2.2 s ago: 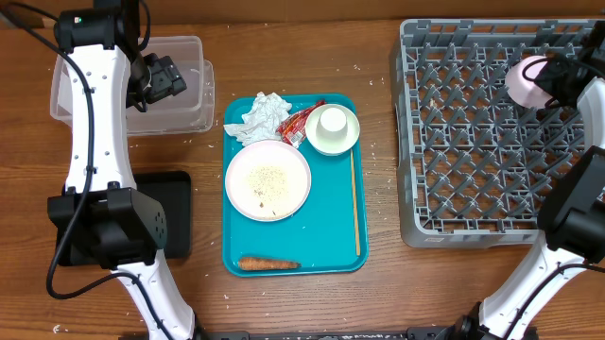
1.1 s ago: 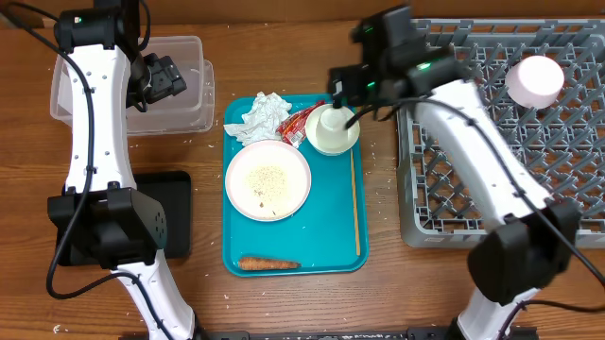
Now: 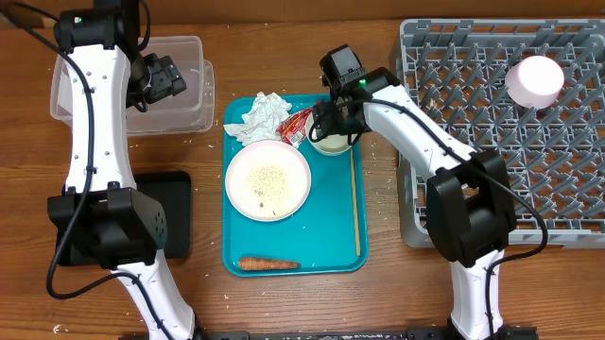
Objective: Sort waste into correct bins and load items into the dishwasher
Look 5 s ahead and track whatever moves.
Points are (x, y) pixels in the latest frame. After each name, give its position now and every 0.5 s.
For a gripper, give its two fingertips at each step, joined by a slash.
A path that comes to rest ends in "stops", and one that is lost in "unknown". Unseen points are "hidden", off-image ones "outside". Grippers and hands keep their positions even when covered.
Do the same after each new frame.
white cup: hidden hidden (535, 74) (603, 105) (601, 118) (595, 127) (588, 135) (585, 138) (584, 136) stops
robot's right gripper: (322, 129)/(350, 124) (338, 96)/(366, 94) (546, 49)/(575, 66) outside outside (598, 78)/outside outside outside outside outside (586, 107)/(586, 107)

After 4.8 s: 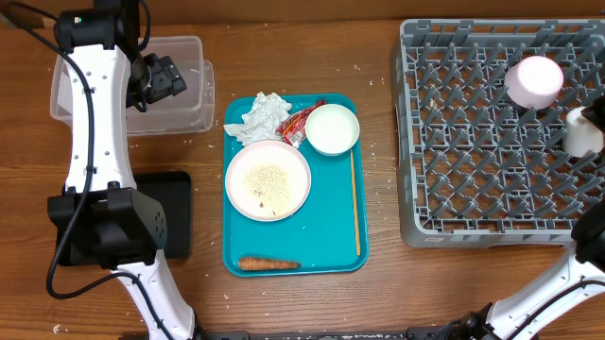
robot's right gripper: (588, 108)/(588, 109) (602, 105)/(602, 105) (603, 100)/(603, 100) (595, 111)/(595, 111) (601, 121)/(602, 121) outside (601, 109)/(601, 109) outside outside (602, 117)/(602, 117) outside

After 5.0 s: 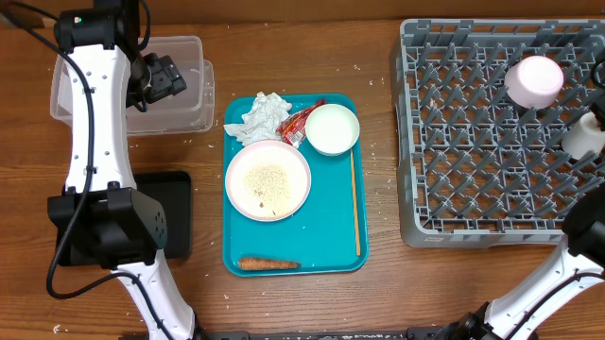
white bowl: (332, 129) (332, 129) (332, 129) (332, 129) (332, 129) (332, 129) (332, 129) (339, 123) (391, 104) (485, 81) (531, 77)
robot's right gripper: outside outside (602, 55)/outside (381, 60)/(405, 61) (302, 120)/(323, 115) (298, 135)/(317, 131) (306, 135)/(314, 134) (312, 131)/(312, 131) (367, 83)/(367, 83) (505, 61)/(505, 61) (535, 57)/(535, 57)

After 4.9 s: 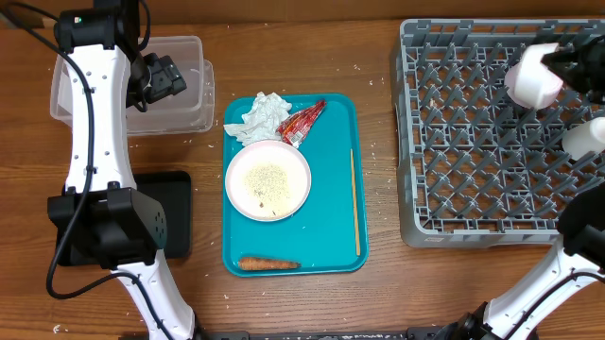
white bowl: (537, 76) (506, 84) (511, 91) (516, 112) (517, 126) stops
robot's right gripper: (541, 57)/(541, 57) (516, 72)/(516, 72) (528, 80)/(528, 80) (568, 106)/(569, 107) (595, 114)/(596, 115) (472, 87)/(486, 95) (350, 134)/(385, 133) (332, 189)/(358, 186) (334, 196)/(357, 193) (334, 195)/(357, 192) (346, 191)/(347, 191)

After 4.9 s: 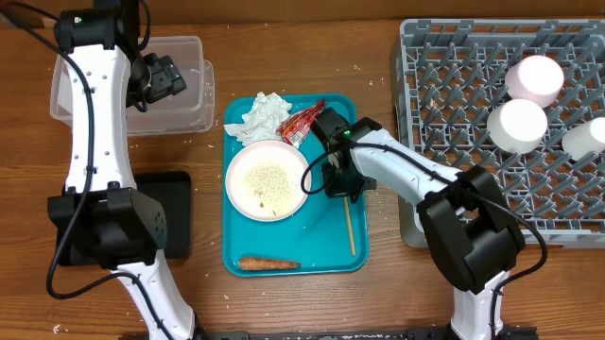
wooden chopstick: (346, 202) (355, 182) (428, 84) (435, 68) (430, 77) (426, 84) (426, 84) (426, 84) (426, 84) hidden hidden
robot's right gripper: (346, 191)/(347, 191) (356, 171)/(356, 171) (431, 73)/(431, 73) (434, 56)/(435, 56) (425, 65)/(442, 65) (418, 66)/(438, 67) (421, 46)/(444, 48) (420, 56)/(435, 58) (420, 57)/(432, 59) (415, 49)/(427, 51) (398, 53)/(421, 56)

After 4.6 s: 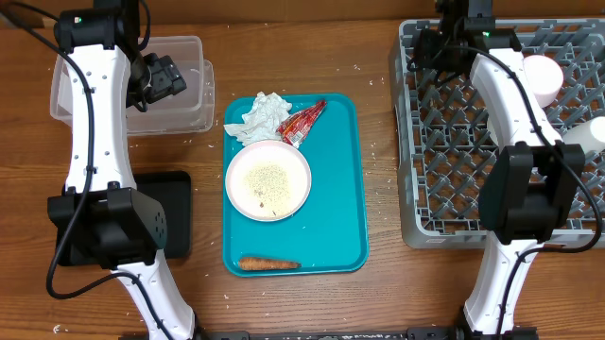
robot's right gripper: (415, 51)/(427, 53) (364, 71)/(402, 72) (280, 156)/(316, 138) (274, 133)/(315, 124) (273, 85)/(316, 93) (285, 103)/(320, 116) (291, 112)/(322, 124) (299, 118)/(324, 127) (297, 121)/(329, 133) (312, 98)/(352, 109) (302, 152)/(343, 150)

